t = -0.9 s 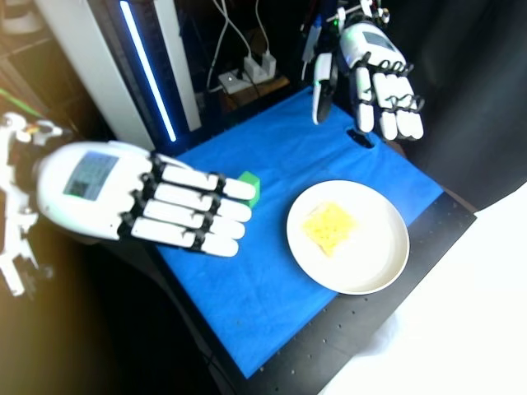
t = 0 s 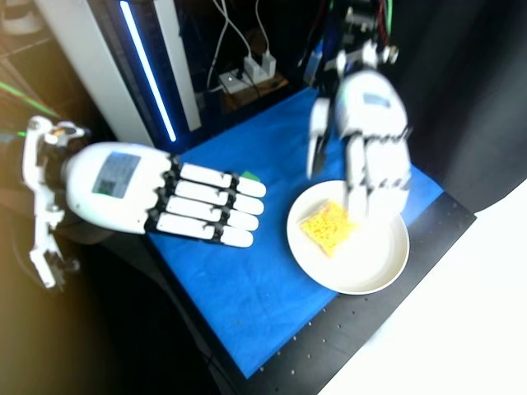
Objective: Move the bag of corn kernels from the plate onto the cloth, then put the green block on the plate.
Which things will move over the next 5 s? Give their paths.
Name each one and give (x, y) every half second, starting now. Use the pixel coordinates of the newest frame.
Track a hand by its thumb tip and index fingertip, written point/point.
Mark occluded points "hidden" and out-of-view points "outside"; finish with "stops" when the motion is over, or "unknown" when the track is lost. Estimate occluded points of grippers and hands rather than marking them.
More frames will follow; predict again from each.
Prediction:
bag of yellow corn kernels: (329, 228) (325, 224) (325, 213) (328, 194) (330, 167) (296, 137) (298, 142) stops
white round plate: (348, 237) (346, 235) (344, 231) (343, 227) stops
left robot hand: (206, 176)/(263, 190) (207, 171)/(264, 192) (207, 169)/(264, 193) (208, 168)/(264, 193) (208, 167)/(264, 193) (206, 176)/(261, 195) (219, 181)/(265, 185) (232, 180)/(276, 182) (241, 176)/(281, 174) (250, 167)/(282, 160) (259, 161)/(288, 150)
right robot hand: (311, 175)/(357, 219) (308, 193)/(339, 239) (314, 202)/(335, 237) (322, 192)/(341, 213) (327, 163)/(348, 176) (288, 127)/(302, 143) (268, 107)/(322, 146) (297, 104)/(357, 128) (314, 102)/(378, 117) stops

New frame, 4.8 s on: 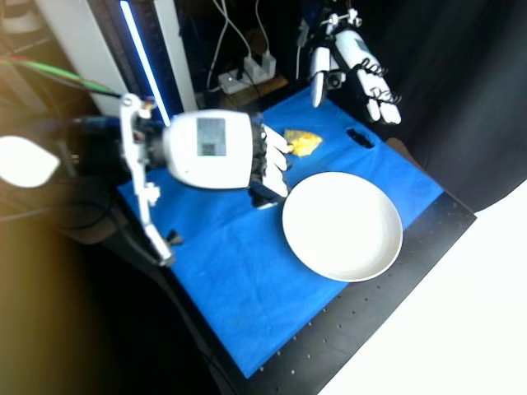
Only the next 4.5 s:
green block: hidden hidden (259, 180) hidden hidden hidden hidden hidden (322, 200) (322, 200)
left robot hand: (260, 161)/(290, 150) (258, 162)/(286, 151) (256, 162)/(283, 153) (255, 165)/(279, 158) (255, 169)/(276, 162) (249, 159)/(274, 152) (298, 167)/(325, 158) (329, 185)/(355, 171) (331, 169)/(385, 157) (306, 142)/(344, 132)
right robot hand: (316, 105)/(375, 118) (320, 103)/(380, 116) (324, 102)/(385, 113) (325, 101)/(386, 111) (325, 101)/(385, 110) (329, 102)/(387, 111) (326, 103)/(384, 113) (324, 105)/(381, 117) (323, 105)/(380, 117) (317, 99)/(374, 113)

